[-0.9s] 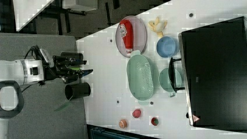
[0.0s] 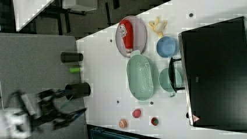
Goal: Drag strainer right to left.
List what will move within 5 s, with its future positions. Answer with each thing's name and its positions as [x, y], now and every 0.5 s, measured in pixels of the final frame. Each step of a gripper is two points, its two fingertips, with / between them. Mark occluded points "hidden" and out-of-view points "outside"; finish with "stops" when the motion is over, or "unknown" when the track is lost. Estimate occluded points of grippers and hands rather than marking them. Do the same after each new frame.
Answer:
green oval strainer: [140, 78] [140, 78] [140, 78] [140, 78] [140, 79] [136, 80] [129, 82] [122, 84] [117, 85] [111, 86] [106, 86]
black robot gripper: [75, 91]/[87, 109] [101, 87]/[109, 104] [127, 82]/[132, 99] [149, 78]/[151, 95] [145, 78]/[148, 93] [139, 78]/[142, 93] [132, 80]/[134, 94] [124, 81]/[126, 94] [118, 81]/[120, 94] [113, 81]/[114, 94] [107, 82]/[109, 94]

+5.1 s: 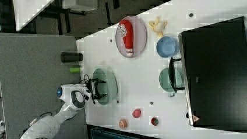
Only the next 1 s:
black robot gripper: [106, 82]/[107, 94] [105, 81]/[106, 93] [98, 79]/[101, 91]

